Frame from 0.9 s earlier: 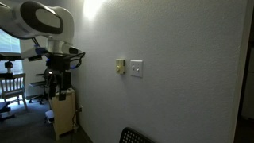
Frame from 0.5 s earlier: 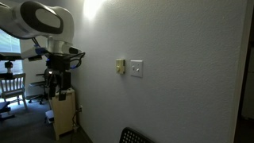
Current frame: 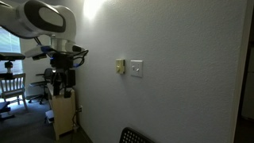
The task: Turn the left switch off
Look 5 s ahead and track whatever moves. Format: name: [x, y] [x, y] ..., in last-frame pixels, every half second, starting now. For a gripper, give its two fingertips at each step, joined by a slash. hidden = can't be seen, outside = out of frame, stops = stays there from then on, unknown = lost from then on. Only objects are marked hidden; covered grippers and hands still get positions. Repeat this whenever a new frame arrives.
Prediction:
gripper: [68, 97]/[57, 95] [90, 88]/[76, 87] [106, 80]/[90, 82] [113, 74]/[98, 77] [115, 71]/[100, 75] [121, 68]/[109, 75] [123, 68]/[113, 76] [124, 69]/[114, 77] [126, 65]/[117, 74] [125, 65]/[118, 74] [127, 64]/[120, 73]

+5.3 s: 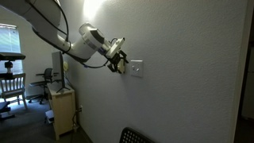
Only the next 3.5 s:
gripper: [127, 63]/[121, 73] [131, 63]/[125, 72] [132, 65]/[126, 75] [132, 66]/[125, 75] [132, 67]/[125, 75] [133, 69]/[125, 78] stops

